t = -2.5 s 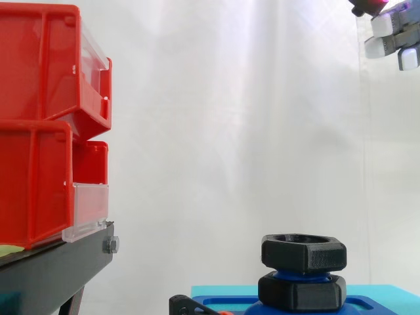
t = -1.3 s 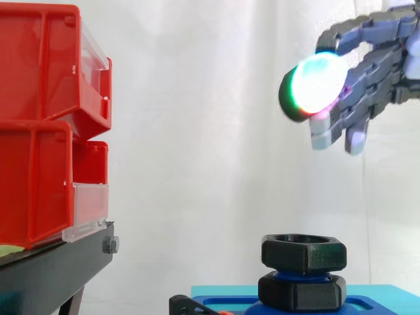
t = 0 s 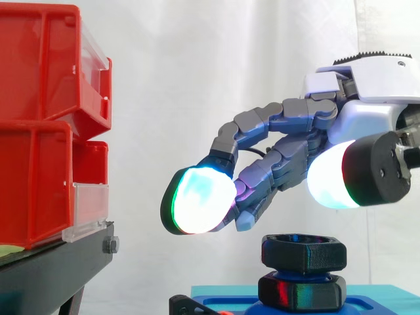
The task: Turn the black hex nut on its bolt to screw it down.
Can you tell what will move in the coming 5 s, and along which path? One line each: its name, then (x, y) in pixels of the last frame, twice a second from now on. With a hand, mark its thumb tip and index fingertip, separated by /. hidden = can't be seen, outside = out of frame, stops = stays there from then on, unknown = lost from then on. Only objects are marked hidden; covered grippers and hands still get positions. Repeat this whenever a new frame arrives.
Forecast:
robot hand with glowing fingertips: (312, 186)/(188, 226) (312, 191)/(209, 245) (319, 204)/(231, 260) (322, 204)/(247, 261) (321, 189)/(271, 252) (311, 157)/(244, 220) (312, 163)/(219, 234) (321, 166)/(217, 246) (316, 178)/(222, 253) (307, 188)/(241, 253) (314, 189)/(261, 248)

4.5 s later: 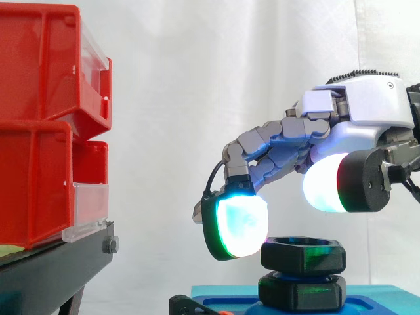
robot hand with glowing fingertips: (307, 188)/(241, 253) (314, 189)/(261, 248) (307, 159)/(223, 217) (311, 137)/(200, 208) (332, 179)/(214, 260) (332, 195)/(243, 269) (322, 189)/(247, 253) (332, 169)/(276, 233) (322, 133)/(250, 209) (327, 148)/(230, 232) (332, 186)/(233, 277)

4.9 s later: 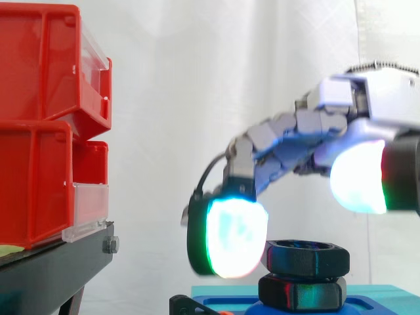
robot hand with glowing fingertips: (334, 180)/(230, 274) (326, 207)/(248, 290) (325, 205)/(259, 275) (322, 191)/(263, 252) (306, 148)/(222, 209) (311, 175)/(200, 240) (337, 228)/(244, 307) (334, 224)/(254, 305) (329, 226)/(243, 297) (320, 221)/(236, 283) (317, 218)/(243, 276)

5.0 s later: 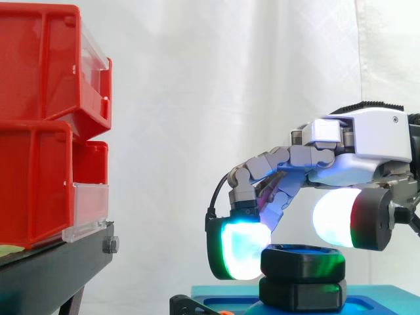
robot hand with glowing fingertips: (317, 218)/(243, 276) (304, 157)/(228, 220) (303, 158)/(211, 235) (308, 177)/(203, 263) (312, 184)/(209, 268) (311, 220)/(222, 297) (309, 218)/(231, 293) (307, 217)/(233, 290) (310, 215)/(239, 285) (315, 199)/(248, 262) (304, 154)/(212, 233)

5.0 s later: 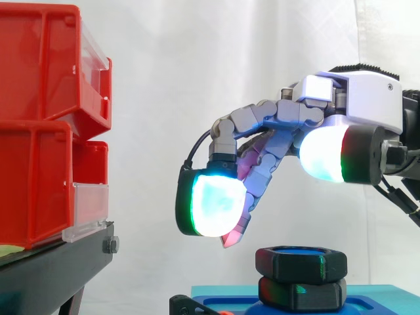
robot hand with glowing fingertips: (304, 154)/(212, 233) (315, 156)/(216, 257) (325, 160)/(221, 276) (325, 183)/(226, 277) (324, 239)/(235, 276) (324, 236)/(242, 274) (318, 210)/(239, 257) (325, 171)/(236, 239) (340, 158)/(235, 246) (353, 197)/(235, 282) (356, 216)/(261, 302)

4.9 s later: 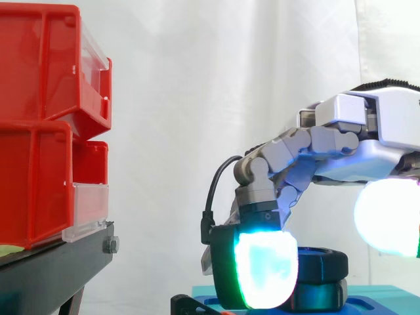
robot hand with glowing fingertips: (359, 217)/(263, 305) (344, 212)/(251, 290) (329, 211)/(240, 277) (317, 229)/(231, 282) (322, 248)/(227, 289) (334, 261)/(227, 290) (338, 278)/(227, 289) (350, 264)/(236, 273) (370, 202)/(259, 233) (391, 141)/(283, 193) (410, 131)/(335, 179)

